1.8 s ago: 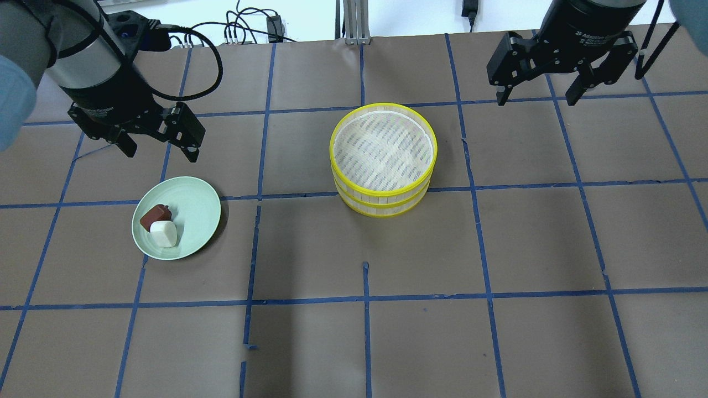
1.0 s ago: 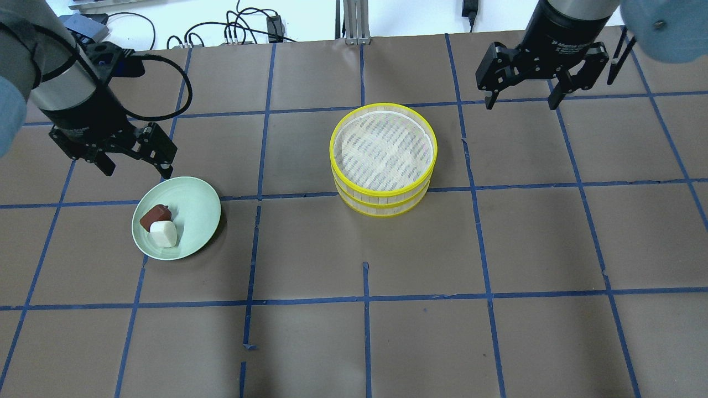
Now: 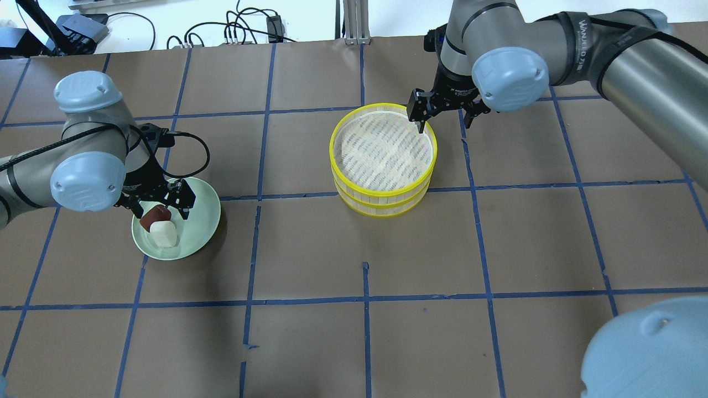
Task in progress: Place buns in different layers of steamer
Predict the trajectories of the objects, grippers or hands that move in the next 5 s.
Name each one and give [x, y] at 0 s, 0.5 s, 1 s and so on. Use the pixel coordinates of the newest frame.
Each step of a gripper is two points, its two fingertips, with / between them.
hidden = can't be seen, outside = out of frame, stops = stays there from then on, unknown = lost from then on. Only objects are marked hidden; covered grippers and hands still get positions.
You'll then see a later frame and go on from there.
white bun: [164, 233] [165, 233] [170, 226] [183, 204] [197, 182] [258, 160] [344, 145] [377, 147] [373, 149] [369, 151] hidden
yellow-rimmed steamer layer with white liner: [383, 154] [383, 154] [385, 153] [393, 150] [404, 146] [488, 140] [541, 142] [546, 140] [517, 129] [488, 119] [427, 127]
robot's left gripper: [144, 216]/[186, 216] [149, 234]/[188, 233] [163, 235]/[175, 234] [167, 212]/[170, 211] [192, 181]/[195, 180] [251, 160]/[254, 159] [353, 141]/[356, 140] [379, 153]/[384, 150] [361, 158]/[394, 143] [267, 136]/[307, 126] [153, 173]/[194, 172]
robot's right gripper: [422, 129]/[464, 125] [415, 143]/[456, 140] [417, 147]/[450, 146] [432, 149]/[436, 149] [458, 137]/[462, 137] [550, 123]/[554, 122] [594, 124]/[598, 123] [603, 121]/[607, 120] [602, 109]/[606, 108] [548, 103]/[552, 103] [474, 119]/[478, 119]

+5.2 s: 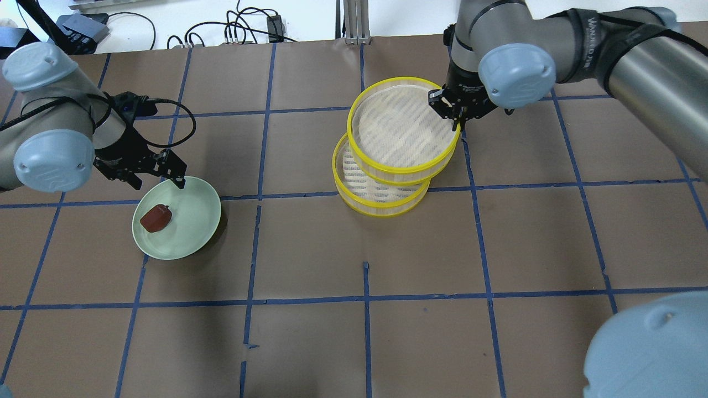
brown bun: [155, 218] [155, 218] [155, 222] [156, 213] [164, 188] [189, 164] [221, 151] [264, 145] [351, 141] [388, 146] [393, 150]
yellow-rimmed steamer layer with white liner: [404, 130] [385, 151] stops
robot's left gripper: [142, 187]/[182, 186] [141, 204]/[179, 203] [144, 222]/[177, 222] [152, 221]/[163, 221] [157, 183]/[164, 183] [179, 163]/[185, 162] [227, 149]/[230, 148] [293, 135]/[297, 133] [365, 138]/[368, 136] [367, 149]/[394, 127] [353, 137]/[391, 113]
robot's right gripper: [455, 128]/[459, 129] [436, 147]/[440, 147] [434, 148]/[438, 148] [434, 148]/[438, 148] [434, 149]/[438, 149] [433, 150]/[437, 150] [429, 151]/[441, 151] [445, 125]/[477, 124] [506, 115]/[548, 113] [500, 130]/[545, 129] [500, 124]/[551, 126]

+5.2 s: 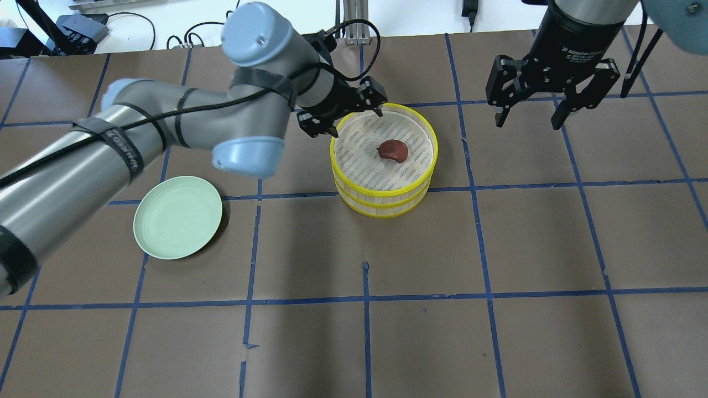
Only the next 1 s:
robot's left gripper: [324, 128]/[365, 112] [213, 121]/[261, 117] [156, 138]/[212, 139]
robot's right gripper: [498, 122]/[550, 125] [483, 117]/[535, 119] [491, 108]/[544, 109]

